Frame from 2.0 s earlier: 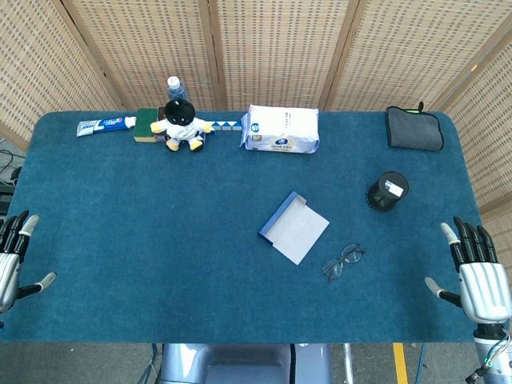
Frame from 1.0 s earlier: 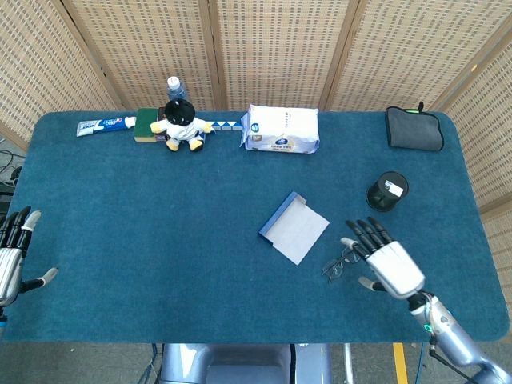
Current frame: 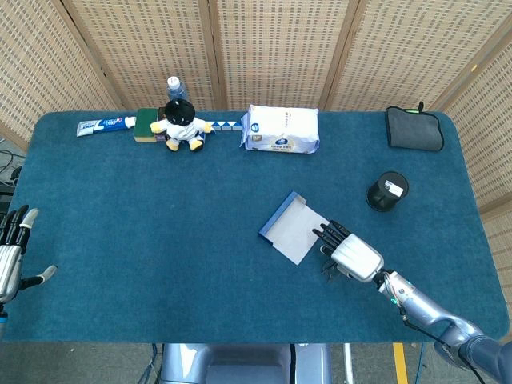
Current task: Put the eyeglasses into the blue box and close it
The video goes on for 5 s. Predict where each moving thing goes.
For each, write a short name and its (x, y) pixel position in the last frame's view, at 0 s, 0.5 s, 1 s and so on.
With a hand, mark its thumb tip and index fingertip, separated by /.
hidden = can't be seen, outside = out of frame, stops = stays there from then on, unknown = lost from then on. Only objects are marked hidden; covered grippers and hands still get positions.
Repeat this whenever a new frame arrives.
thin-framed eyeglasses: (343, 262) (343, 262) (345, 262) (340, 259) (326, 246) (306, 232) (295, 226) (286, 225) (282, 218) stops
left robot hand: (55, 266)/(37, 210) (56, 266)/(38, 210) (57, 266)/(39, 210) (57, 266)/(39, 210) (56, 265)/(38, 208) (54, 261)/(36, 205) (53, 260)/(34, 203) (53, 258)/(33, 202) (52, 258)/(32, 202) (51, 258)/(31, 201) (49, 256)/(27, 199)
right robot hand: (336, 266)/(322, 250) (338, 262)/(330, 249) (342, 262)/(336, 253) (339, 259)/(334, 250) (325, 246)/(320, 237) (305, 231)/(300, 221) (292, 225)/(284, 215) (282, 223)/(276, 213) (279, 215)/(269, 200) (275, 212)/(258, 187) (272, 208)/(254, 187)

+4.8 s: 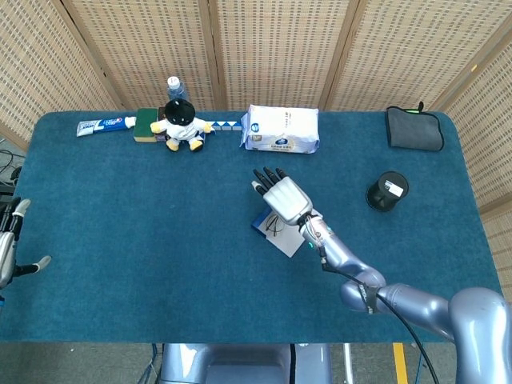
thin-framed eyeglasses: (282, 218) (282, 218) (300, 219) (305, 225) (305, 225) (305, 225) (305, 224) (305, 224) (305, 224) (304, 221) (303, 216)
blue folding glasses box: (287, 221) (287, 221) (299, 228) (304, 233) (304, 233) (304, 233) (304, 233) (304, 233) (304, 233) (303, 229) (302, 220)
left robot hand: (50, 257)/(29, 200) (47, 255)/(25, 198) (50, 258)/(29, 201) (54, 259)/(34, 202) (58, 262)/(41, 205) (58, 262)/(41, 206) (57, 262)/(39, 205) stops
right robot hand: (274, 207)/(253, 183) (270, 210)/(256, 192) (305, 208)/(298, 185) (317, 208)/(304, 184) (317, 248)/(299, 220) (310, 264)/(292, 243) (307, 262)/(290, 239) (306, 260)/(289, 238) (305, 259)/(288, 238) (304, 254)/(289, 235) (304, 244)/(291, 226)

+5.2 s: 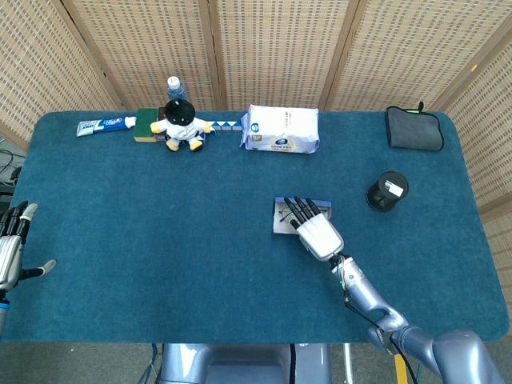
thin-framed eyeglasses: (302, 215) (303, 221) (297, 250) (299, 268) (295, 263) (291, 258) (290, 254) hidden hidden hidden hidden
blue folding glasses box: (302, 217) (302, 220) (297, 250) (299, 267) (294, 262) (290, 258) (290, 254) stops
right robot hand: (304, 239)/(291, 222) (306, 240)/(296, 225) (305, 266)/(294, 253) (306, 280)/(297, 269) (299, 275)/(289, 261) (295, 270)/(284, 256) (293, 263)/(282, 248) (286, 259)/(268, 242) (285, 258)/(263, 238) (292, 260)/(271, 239) (292, 261)/(270, 241)

